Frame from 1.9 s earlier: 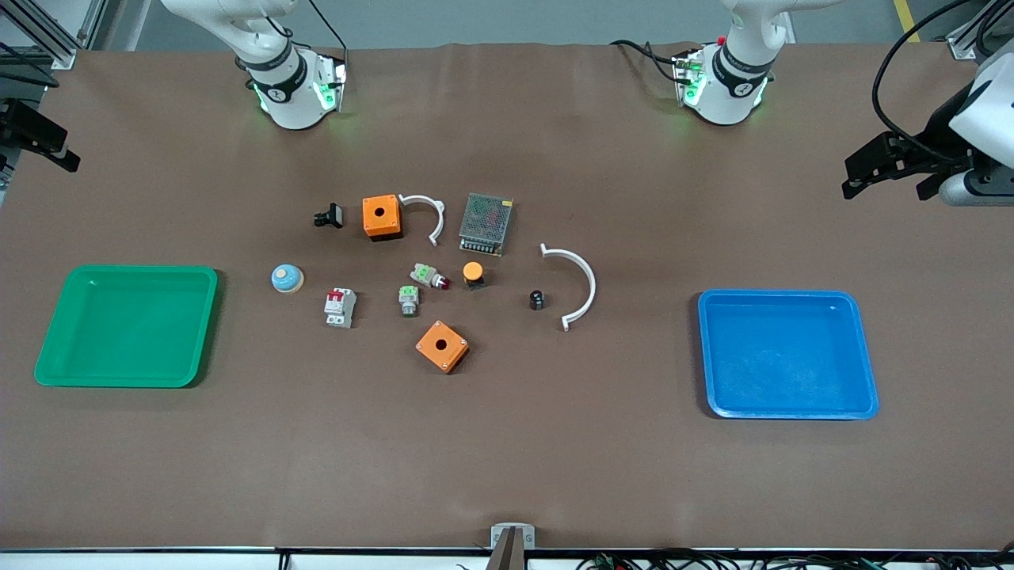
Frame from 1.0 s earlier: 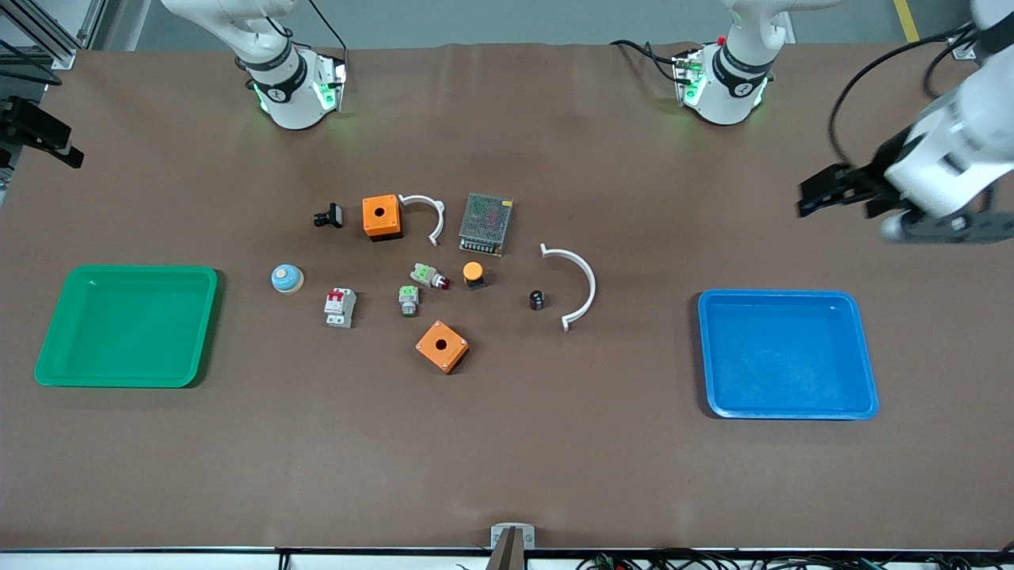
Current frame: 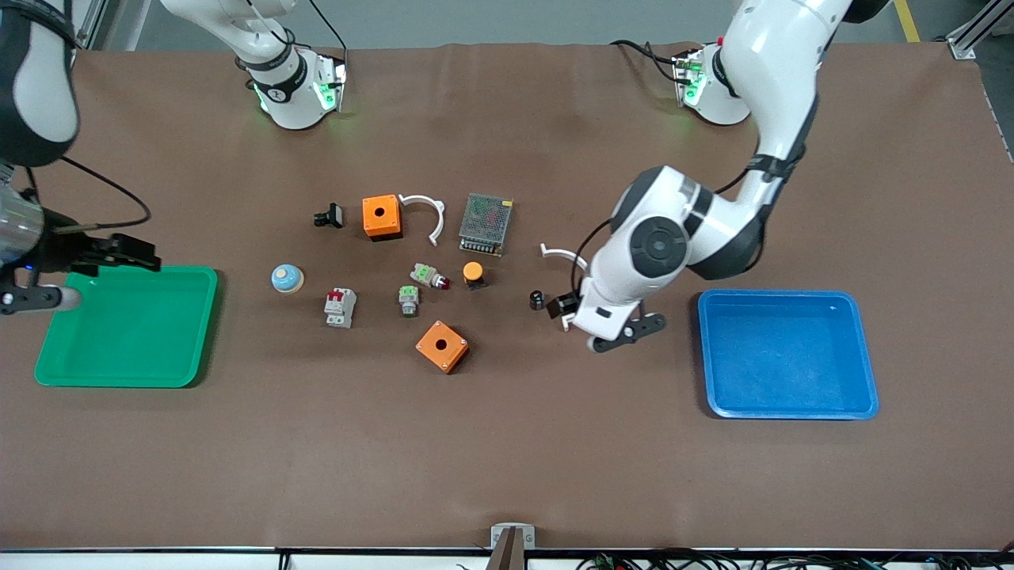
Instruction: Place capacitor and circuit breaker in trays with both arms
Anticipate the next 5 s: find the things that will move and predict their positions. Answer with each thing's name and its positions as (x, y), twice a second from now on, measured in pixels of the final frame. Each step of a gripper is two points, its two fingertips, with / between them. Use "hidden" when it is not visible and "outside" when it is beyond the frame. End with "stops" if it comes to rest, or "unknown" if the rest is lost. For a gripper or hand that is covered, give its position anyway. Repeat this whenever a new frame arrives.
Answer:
small black capacitor: (537, 299) hidden hidden hidden hidden hidden hidden hidden (642, 317) (724, 328) (793, 347)
robot's left gripper: (559, 311)/(601, 295) (521, 302)/(560, 286) (518, 305)/(556, 289) (516, 313)/(553, 298) (522, 312)/(547, 301) (526, 311)/(543, 303) (529, 310)/(541, 304) (543, 316)/(556, 310) (619, 316)/(634, 311) (732, 330)/(748, 327) (793, 352)/(809, 349)
robot's right gripper: (101, 270)/(158, 266) (218, 287)/(270, 290) (341, 278)/(389, 281) (370, 277)/(415, 279) (382, 277)/(426, 279) (361, 289)/(407, 290) (288, 322)/(334, 325) (298, 321)/(341, 323) (318, 313)/(360, 316) (313, 309)/(354, 311) (317, 306)/(353, 308)

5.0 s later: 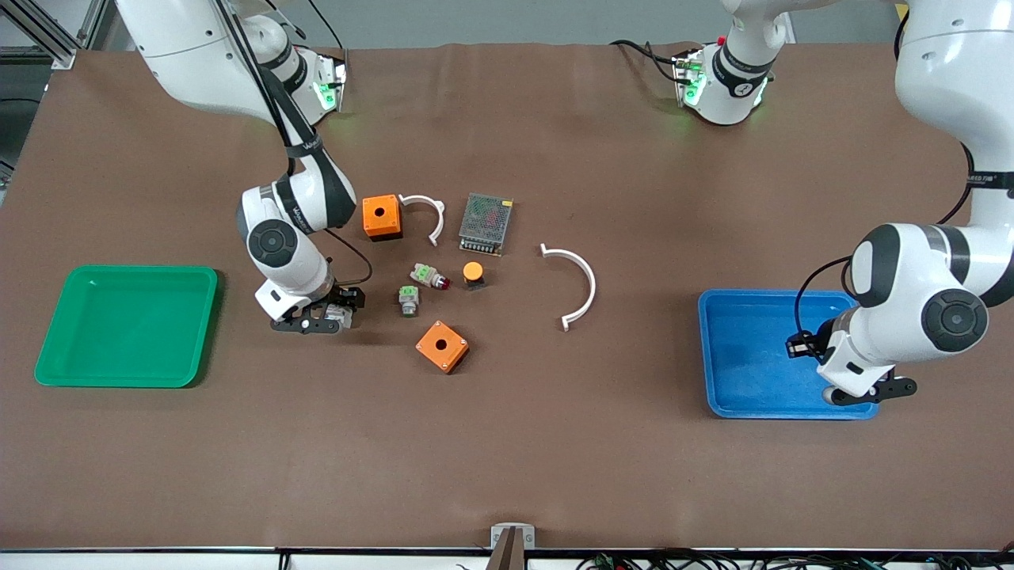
small black capacitor: (795, 347) (773, 354) (763, 355) (762, 351) stops
white circuit breaker with red switch: (339, 307) (308, 312) (228, 312) (124, 309) (127, 314) stops
robot's left gripper: (794, 350)/(810, 347) (768, 362)/(782, 360) (760, 359)/(774, 357) (758, 357)/(776, 354) (766, 347)/(811, 340) (810, 300)/(862, 294) (865, 229)/(927, 223) (882, 211)/(945, 206) stops
robot's right gripper: (315, 306)/(354, 308) (325, 309)/(342, 310) (191, 317)/(209, 316) (116, 312)/(134, 310) (127, 317)/(144, 315) (117, 318)/(137, 316) (86, 315)/(128, 310) (104, 306)/(152, 305) (133, 285)/(188, 285) (85, 262)/(146, 263) (68, 263)/(130, 265)

